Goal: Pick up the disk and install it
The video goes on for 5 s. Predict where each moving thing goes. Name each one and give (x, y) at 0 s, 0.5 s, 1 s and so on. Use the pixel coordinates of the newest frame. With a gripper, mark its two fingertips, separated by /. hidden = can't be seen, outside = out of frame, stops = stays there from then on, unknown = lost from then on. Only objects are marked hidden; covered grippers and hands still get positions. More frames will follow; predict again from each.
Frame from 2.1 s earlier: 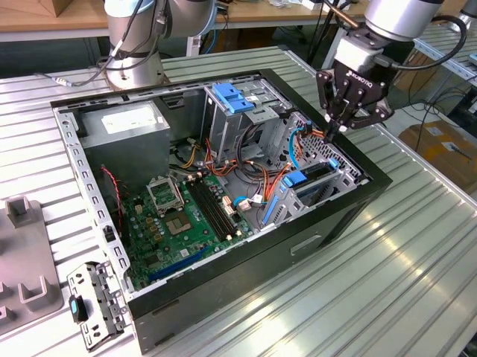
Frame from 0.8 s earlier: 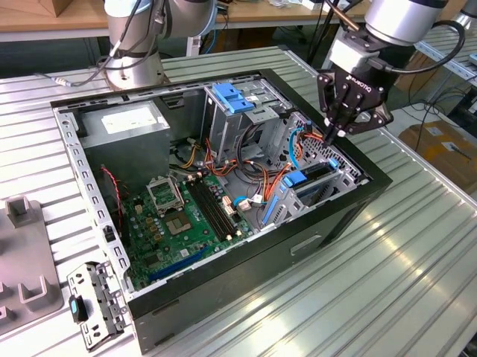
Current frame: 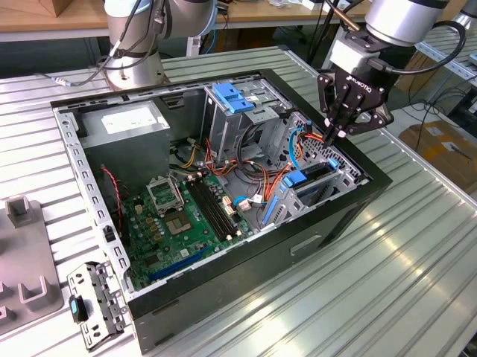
black SATA power connector with coloured wires: (326, 143) (325, 145) (324, 147) (322, 149) (320, 152) (318, 156) (318, 157) stops
gripper: (329, 139)/(332, 141) (329, 139)/(332, 141) (329, 139)/(332, 142) (326, 143)/(329, 145) (322, 148)/(325, 150) (321, 151)/(324, 153) (321, 153)/(323, 155) (321, 155)/(323, 157) stops

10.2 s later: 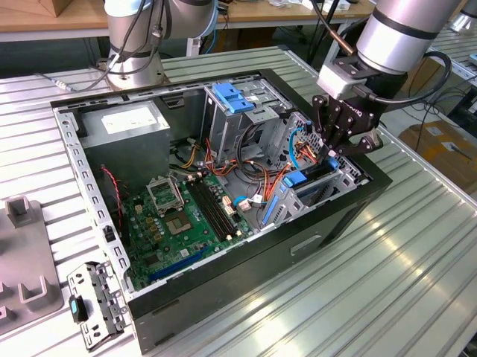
gripper: (324, 160)/(325, 160) (324, 160)/(325, 160) (324, 160)/(325, 160) (323, 160)/(324, 160) (319, 162)/(319, 162) (318, 163)/(318, 163) (321, 157)/(321, 158) (329, 143)/(329, 143) (328, 137)/(328, 137) (320, 129)/(320, 130) (313, 120)/(314, 120)

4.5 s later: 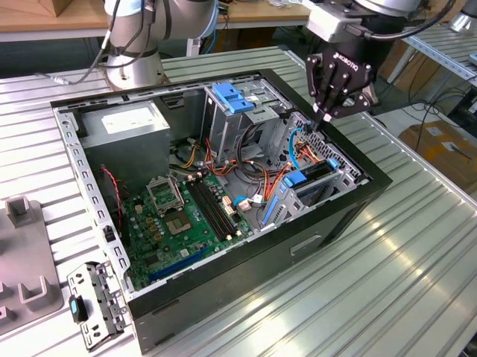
gripper: (320, 129)/(320, 130) (313, 120)/(314, 120) (313, 121)/(313, 121) (308, 123)/(310, 124) (307, 124)/(311, 127) (309, 121)/(312, 124) (310, 116)/(314, 119) (312, 111)/(315, 114) (311, 109)/(314, 112) (305, 114)/(314, 120) (303, 119)/(312, 125)

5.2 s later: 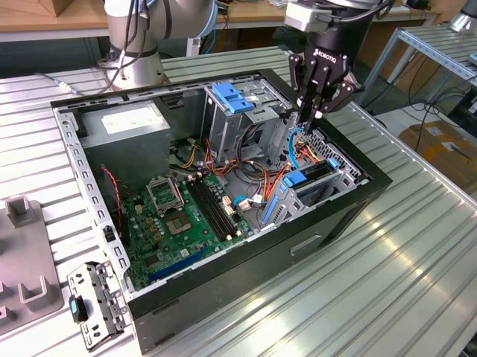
blue SATA data cable connector: (308, 129) (305, 131) (303, 134) (304, 138) (305, 141) (307, 145) (308, 149) (307, 149) stops
gripper: (303, 121)/(312, 127) (302, 126)/(311, 132) (304, 131)/(307, 133) (306, 134)/(308, 136) (306, 137)/(309, 139) (306, 140)/(309, 142) (309, 145)/(312, 147) (312, 149)/(314, 151) (311, 148)/(314, 151) (311, 148)/(313, 150) (305, 143)/(307, 145)

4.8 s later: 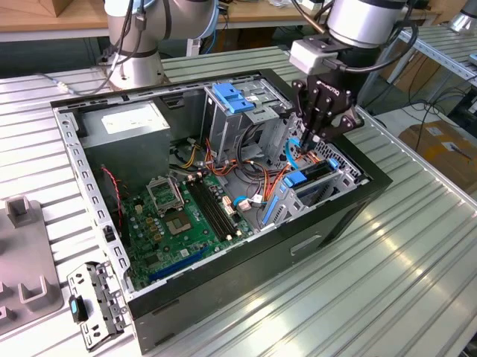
blue SATA data cable connector: (304, 148) (303, 147) (303, 147) (302, 146) (304, 148) (305, 150) (307, 153) (309, 156) (311, 159) stops
gripper: (307, 145)/(310, 147) (305, 143)/(307, 146) (305, 143)/(308, 146) (304, 142)/(306, 145) (303, 141)/(305, 144) (308, 147)/(310, 149) (310, 149)/(313, 152) (312, 153)/(314, 156) (314, 157)/(316, 159) (316, 160)/(318, 162) (316, 160)/(318, 163)

